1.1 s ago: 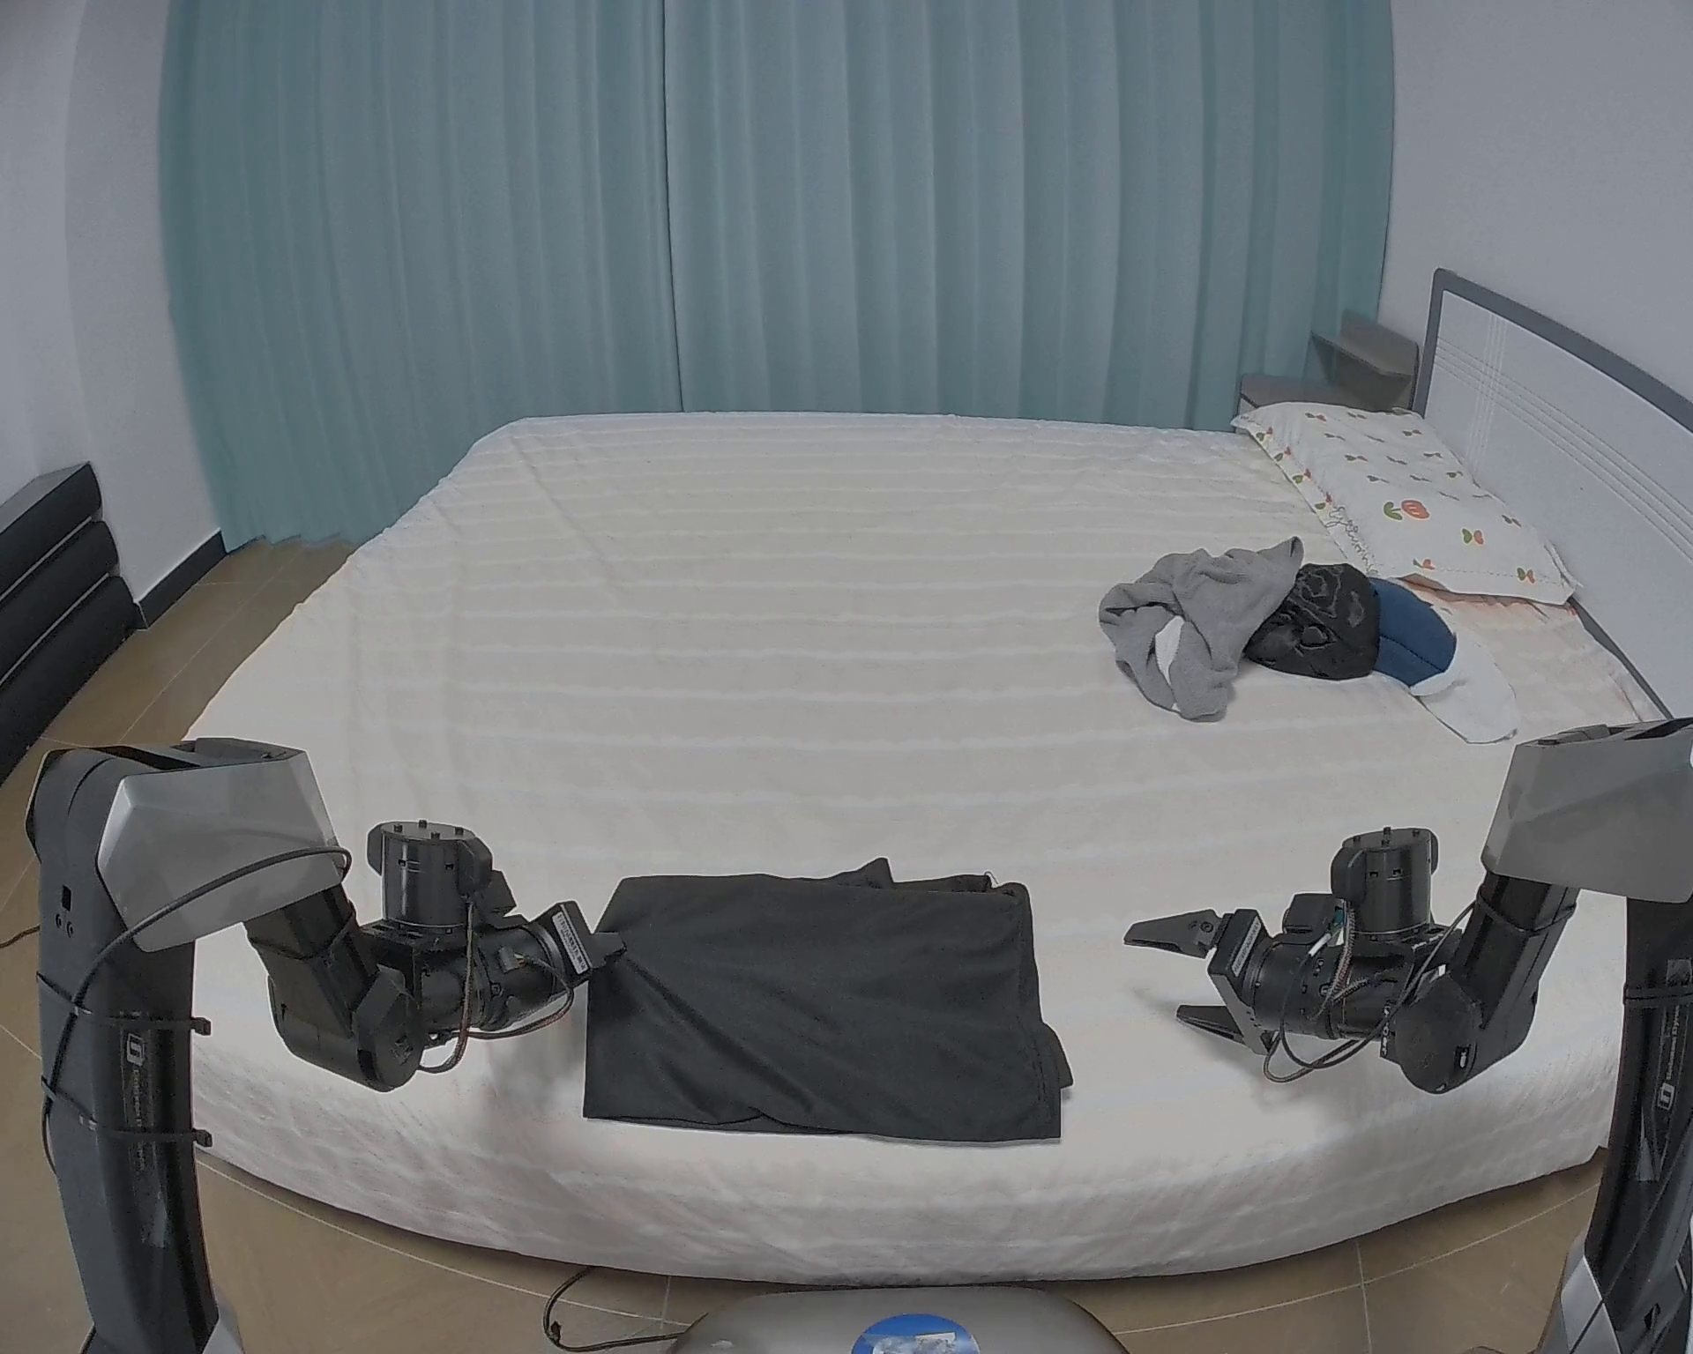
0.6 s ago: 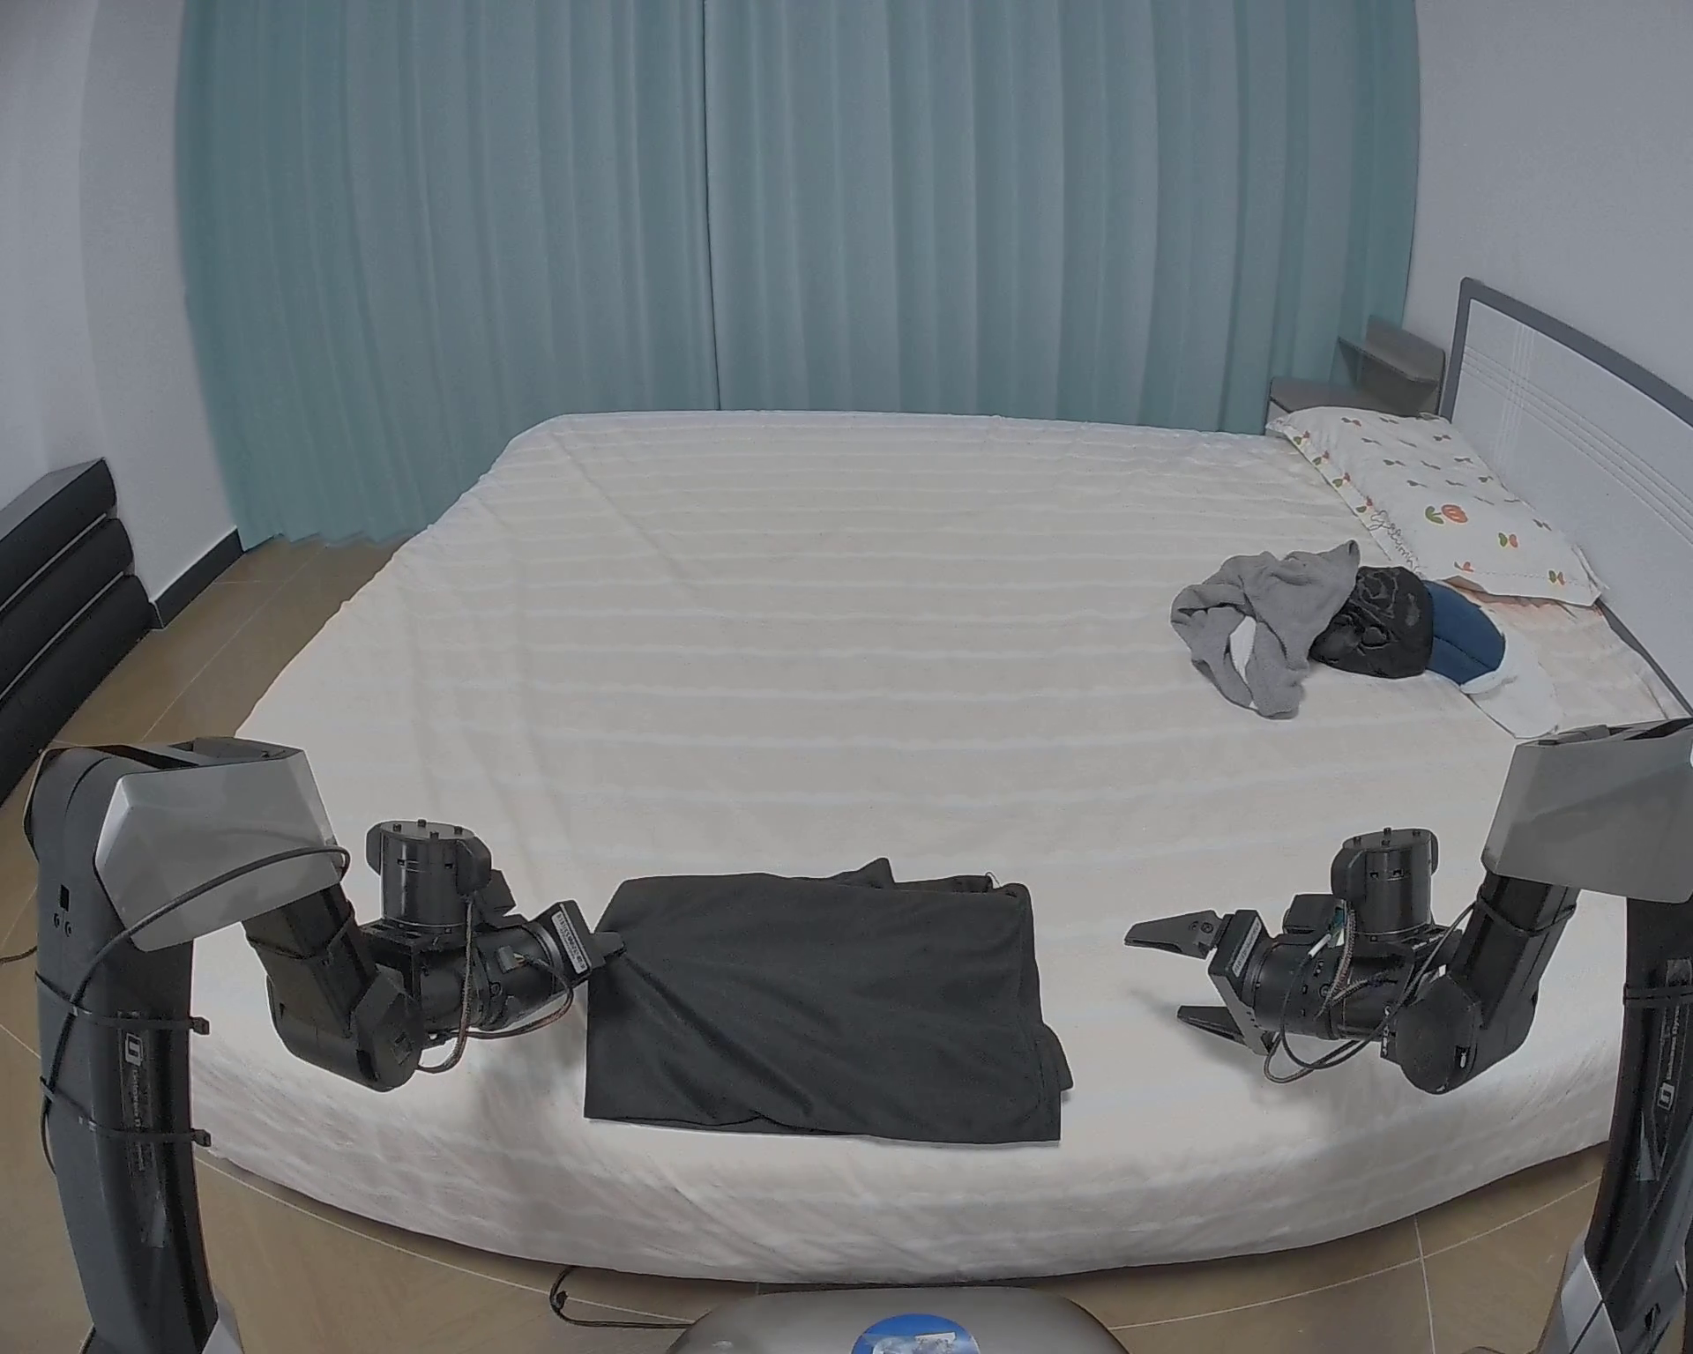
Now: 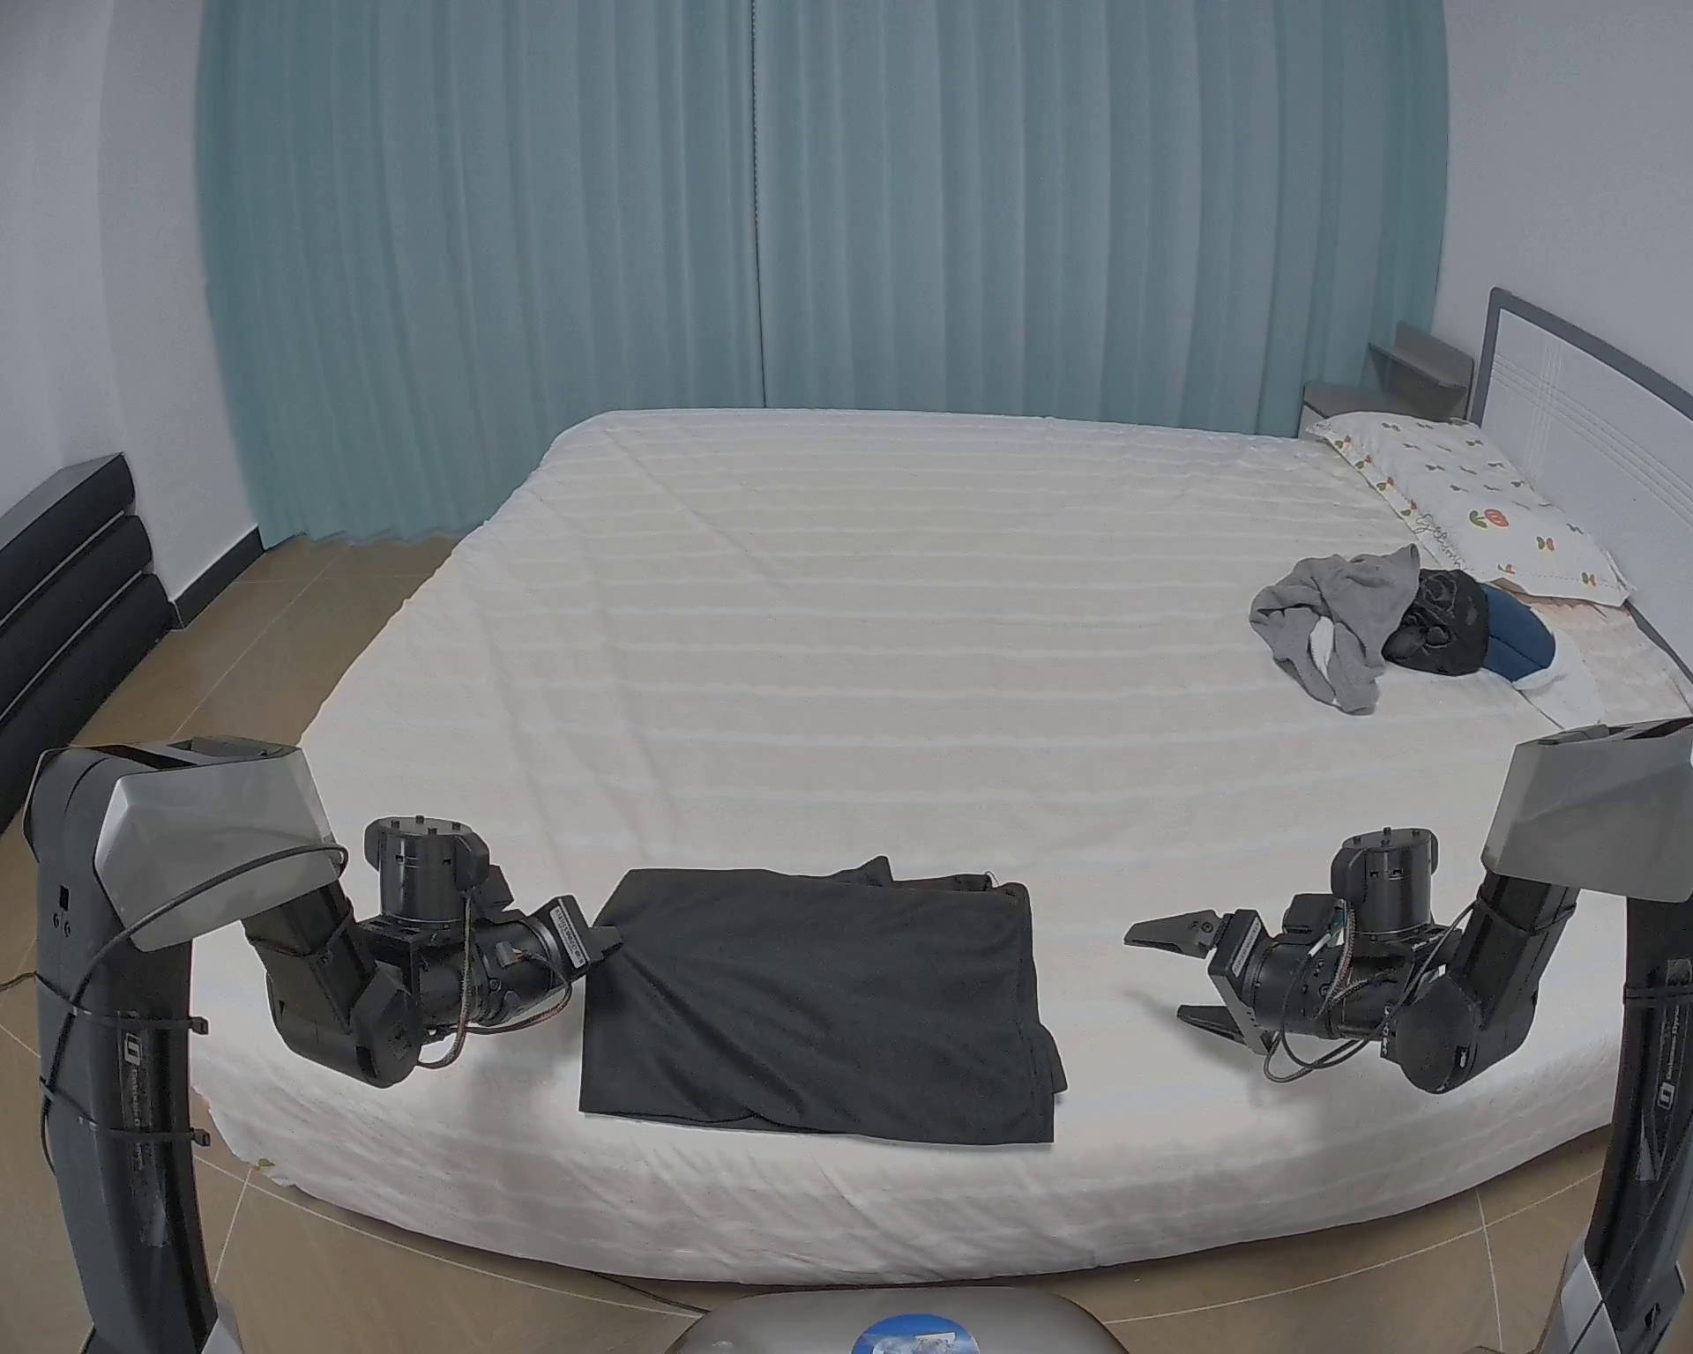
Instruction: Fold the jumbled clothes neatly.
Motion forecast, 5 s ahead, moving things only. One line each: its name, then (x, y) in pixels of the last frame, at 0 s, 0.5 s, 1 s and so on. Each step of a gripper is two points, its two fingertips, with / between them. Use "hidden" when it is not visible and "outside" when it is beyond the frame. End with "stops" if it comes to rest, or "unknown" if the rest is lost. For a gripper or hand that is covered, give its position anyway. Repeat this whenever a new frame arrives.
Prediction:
robot's left gripper: (605, 939)/(611, 936) (606, 944)/(612, 940) (574, 971)/(649, 924) (560, 966)/(637, 916) (485, 877)/(559, 812) (314, 719)/(395, 641) (114, 717)/(202, 675) (46, 962)/(131, 1026) (28, 1040)/(137, 1166) (29, 1070)/(144, 1133) (89, 1120)/(206, 1198)
robot's right gripper: (1133, 924)/(1183, 998) (1133, 924)/(1183, 999) (1133, 924)/(1183, 998) (1133, 923)/(1182, 998) (1152, 833)/(1221, 901) (1351, 723)/(1433, 766) (1564, 877)/(1635, 870) (1630, 1103)/outside outside (1608, 1119)/outside (1616, 1111)/outside

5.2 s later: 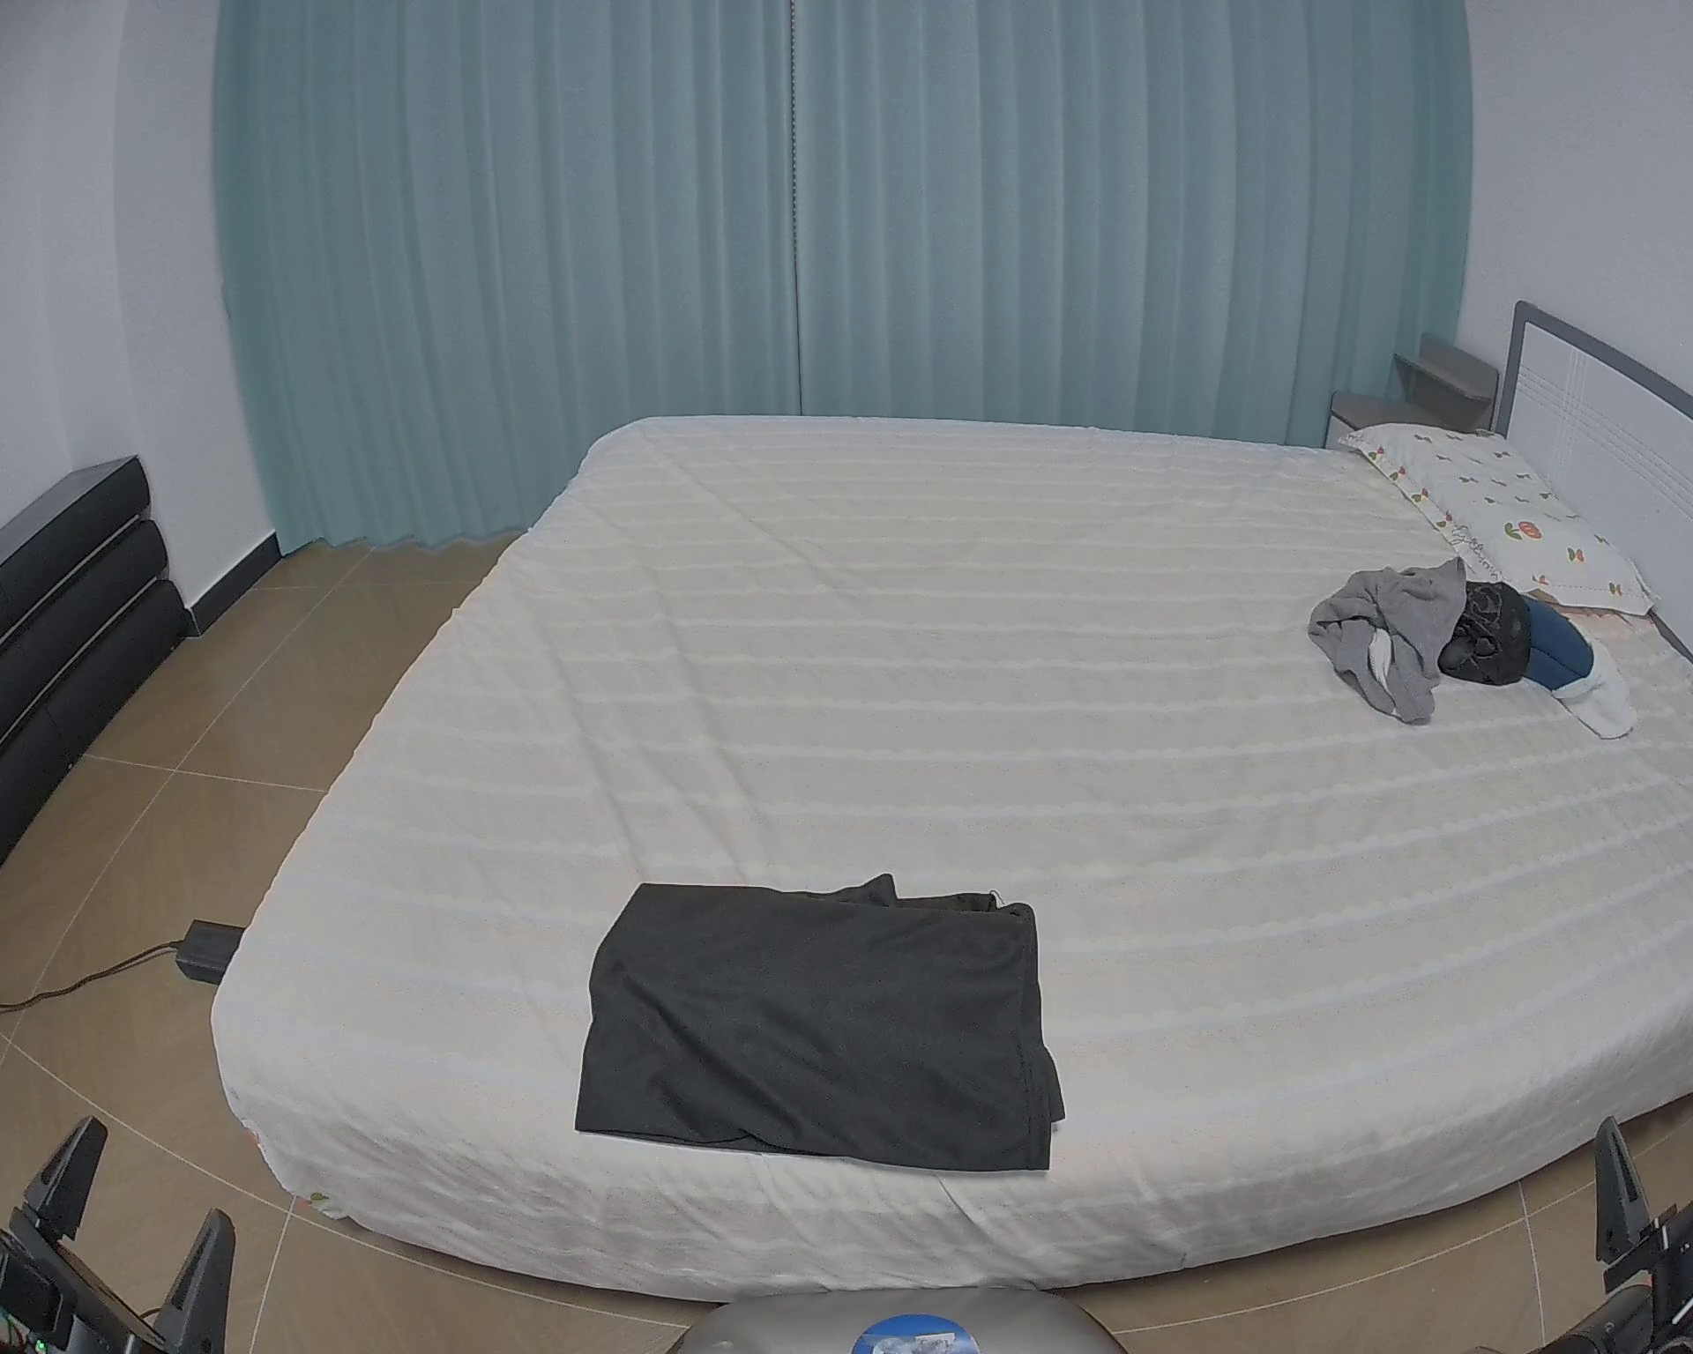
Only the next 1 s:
robot's right gripper: (1618, 1109)/outside (1591, 1136)/(1682, 1077) (1590, 1137)/(1682, 1077)

